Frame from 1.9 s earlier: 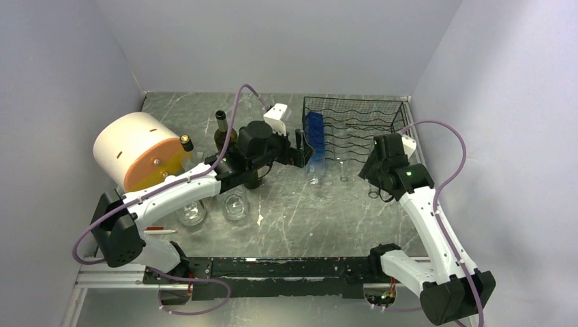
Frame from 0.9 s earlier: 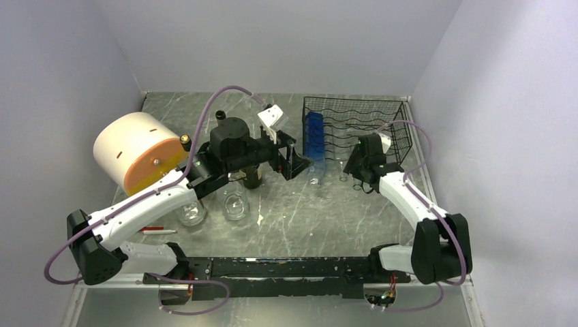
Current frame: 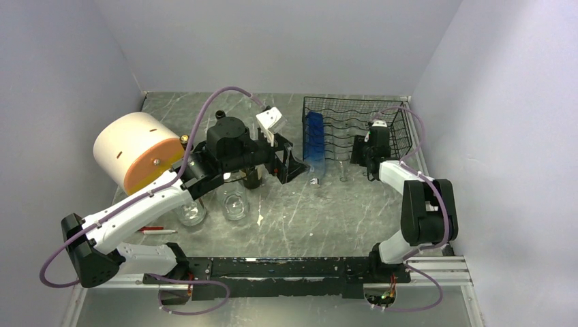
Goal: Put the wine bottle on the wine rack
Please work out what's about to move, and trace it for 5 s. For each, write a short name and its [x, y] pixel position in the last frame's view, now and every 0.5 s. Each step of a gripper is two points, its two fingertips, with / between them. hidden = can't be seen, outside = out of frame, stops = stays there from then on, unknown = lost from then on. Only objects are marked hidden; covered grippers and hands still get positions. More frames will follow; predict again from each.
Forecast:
robot's left gripper: [293, 146]/[309, 166] [293, 147]/[309, 168] [294, 146]/[310, 167] [293, 147]/[309, 167] [293, 148]/[309, 168] [290, 151]/[306, 171] [284, 146]/[301, 167] [259, 128]/[284, 145] [225, 118]/[257, 126] [204, 111]/[237, 116] [200, 119]/[233, 120]
robot's right gripper: [353, 156]/[367, 158] [354, 154]/[368, 156] [358, 148]/[376, 152] [361, 149]/[380, 155] [366, 175]/[375, 178] [366, 174]/[371, 176] [366, 154]/[383, 162] [351, 143]/[364, 147] [285, 156]/[299, 152] [243, 147]/[261, 138] [238, 145]/[250, 135]

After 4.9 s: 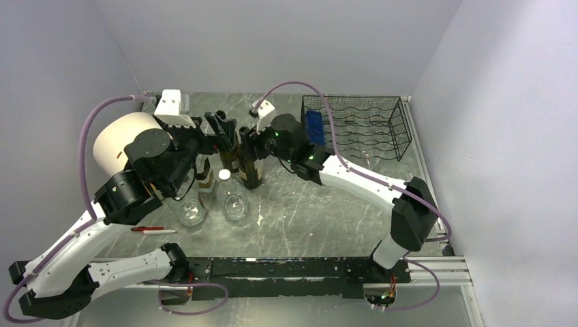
dark wine bottle with cream label: [249, 163] [248, 163] [269, 157] [286, 155] [295, 157] [299, 154] [303, 146] [309, 134] [309, 136] [305, 133] [303, 135]
robot's left gripper: [201, 117]/[233, 119] [201, 132]/[233, 136] [225, 141]/[254, 150] [264, 141]/[287, 158] [287, 149]/[303, 171] [297, 151]/[307, 173] [301, 139]/[308, 165] [306, 108]/[309, 135] [319, 118]/[314, 139] [317, 119]/[309, 136] [317, 124]/[307, 140]
robot's right gripper: [239, 146]/[252, 136] [239, 139]/[245, 135] [264, 131]/[271, 127] [294, 126]/[302, 123] [297, 132]/[304, 129] [301, 134]/[309, 131] [302, 138]/[314, 132] [334, 142]/[353, 134] [328, 156]/[349, 147] [319, 175]/[336, 169] [313, 177]/[324, 173]

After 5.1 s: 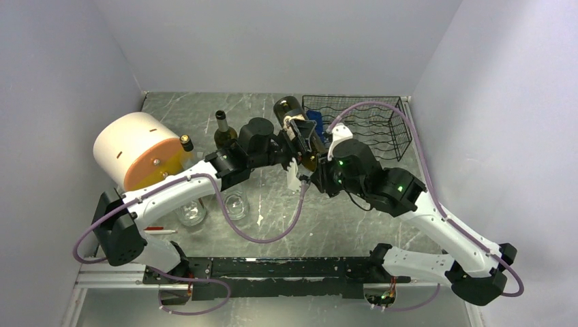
dark wine bottle with cream label: [303, 136] [316, 127] [362, 125] [402, 148] [389, 163] [382, 169] [379, 167] [382, 160] [384, 153] [386, 145] [385, 137]
robot's left gripper: [316, 125]/[306, 142] [315, 111]/[307, 135] [290, 104]/[304, 132] [282, 144]/[299, 162] [288, 150]/[303, 169] [291, 157]/[303, 177] [287, 154]/[298, 176] stops
robot's right gripper: [314, 177]/[321, 174] [323, 169]/[332, 167] [354, 158]/[363, 160] [380, 178]/[388, 183] [369, 194]/[376, 200] [364, 190]/[370, 195] [369, 190]/[376, 193] [380, 185]/[388, 186] [389, 177]/[397, 175] [389, 170]/[396, 169] [386, 159]/[393, 158]

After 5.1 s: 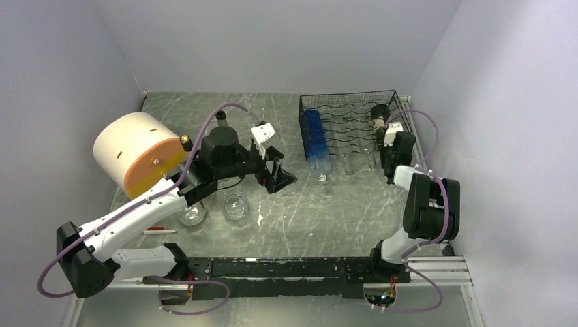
clear bottle with red label: [233, 199] [233, 199] [233, 199] [233, 199] [233, 199] [233, 199] [233, 199] [233, 199] [234, 199] [239, 199] [249, 201]
robot's left gripper: [284, 157]/[297, 179] [285, 157]/[298, 178] [285, 157]/[297, 178] [279, 151]/[295, 172] [243, 116]/[269, 134] [222, 109]/[253, 115] [200, 96]/[234, 103] [183, 93]/[218, 100] [193, 96]/[226, 102] [184, 96]/[218, 101] [209, 102]/[239, 107]
robot's right gripper: [386, 158]/[393, 158] [387, 154]/[395, 153] [383, 147]/[406, 145] [391, 127]/[412, 126] [360, 127]/[369, 126] [311, 138]/[320, 137] [233, 167]/[247, 152] [216, 185]/[230, 168] [218, 183]/[228, 169] [227, 181]/[233, 173] [262, 197]/[269, 190]

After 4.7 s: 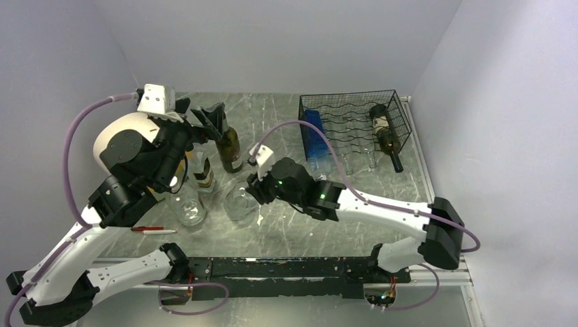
clear bottle with red label: [242, 200] [255, 202] [268, 202] [274, 200] [275, 198] [274, 197] [274, 196] [275, 195] [277, 190] [280, 171] [305, 144]
robot's left gripper: [191, 98]/[223, 102] [230, 124]/[255, 129] [239, 147]/[260, 149] [254, 171]/[272, 174] [253, 181]/[270, 184] [256, 179]/[270, 182] [256, 178]/[269, 181] [252, 179]/[268, 183] [248, 168]/[266, 172] [240, 158]/[259, 161] [234, 152]/[253, 155]
robot's right gripper: [248, 188]/[255, 181] [278, 216]/[286, 211] [292, 234]/[300, 229] [292, 235]/[299, 230] [292, 232]/[299, 228] [285, 228]/[297, 221] [285, 227]/[293, 222] [288, 225]/[295, 221] [291, 225]/[298, 221] [289, 212]/[296, 207] [302, 158]/[310, 155]

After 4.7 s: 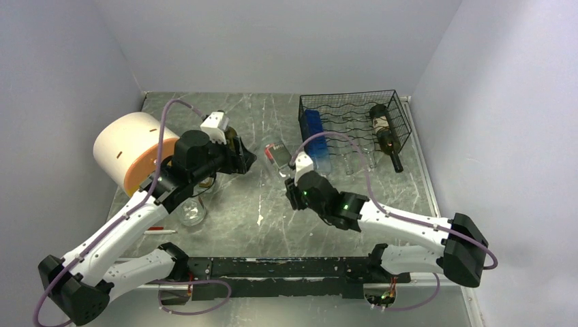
clear bottle with red label: [281, 162] [327, 128] [370, 101] [393, 106] [391, 108] stops
robot's left gripper: [236, 153]/[255, 156] [232, 152]/[252, 156] [233, 155]/[252, 160] [236, 157]/[255, 162] [241, 144]/[261, 150] [244, 138]/[263, 145] [244, 136]/[263, 144] [241, 135]/[261, 142] [222, 119]/[245, 127] [213, 118]/[237, 125] [192, 117]/[219, 122]
robot's right gripper: [288, 192]/[295, 187] [332, 139]/[341, 138] [365, 128]/[373, 128] [387, 130]/[395, 131] [385, 130]/[393, 131] [388, 132]/[396, 132] [391, 124]/[410, 125] [387, 105]/[408, 108] [311, 109]/[329, 106] [235, 137]/[252, 128] [209, 126]/[225, 119]

